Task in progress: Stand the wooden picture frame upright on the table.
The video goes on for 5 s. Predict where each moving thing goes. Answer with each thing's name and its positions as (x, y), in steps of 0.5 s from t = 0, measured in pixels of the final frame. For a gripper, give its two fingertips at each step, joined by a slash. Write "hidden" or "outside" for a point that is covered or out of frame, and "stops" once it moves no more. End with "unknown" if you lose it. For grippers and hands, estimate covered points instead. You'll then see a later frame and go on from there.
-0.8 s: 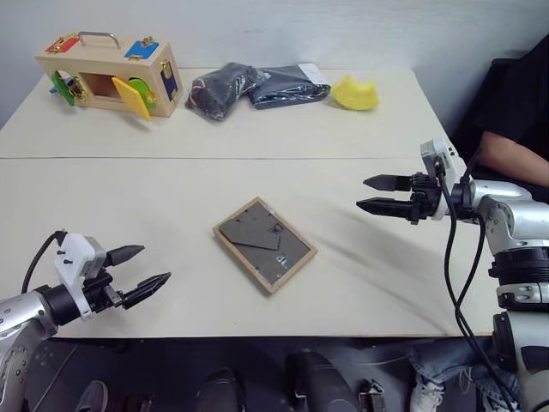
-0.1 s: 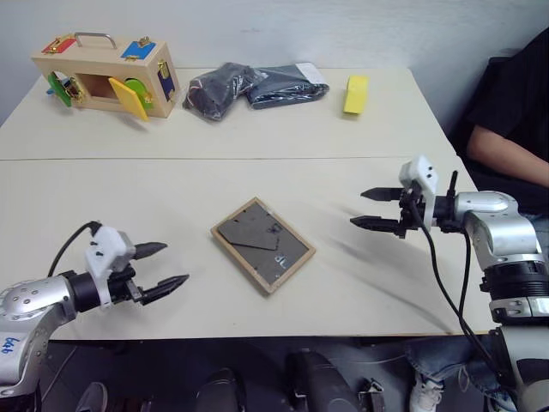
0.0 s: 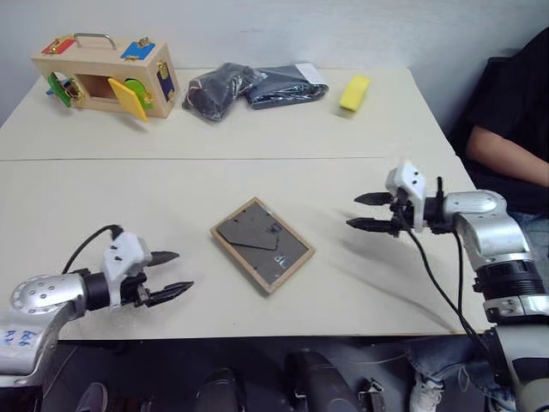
wooden picture frame: (263, 244) (263, 244) (271, 240) (274, 239) (272, 236) (274, 231) (280, 223) (280, 213) (279, 208) (272, 199) (274, 179)
left gripper: (179, 255)/(194, 282) (216, 249)/(220, 252) (216, 249)/(220, 250) (232, 256)/(239, 255) (256, 258)/(263, 255) (262, 253)/(266, 249) (260, 245)/(263, 242) (260, 236)/(263, 234) (259, 232)/(262, 230) (255, 225)/(258, 223) (203, 221)/(212, 247)
right gripper: (353, 200)/(346, 222) (315, 224)/(314, 227) (312, 239)/(310, 242) (308, 249)/(307, 251) (302, 254)/(302, 257) (306, 223)/(302, 240) (301, 193)/(293, 226) (283, 195)/(274, 231) (291, 184)/(286, 212) (291, 176)/(291, 188) (289, 177)/(285, 189)

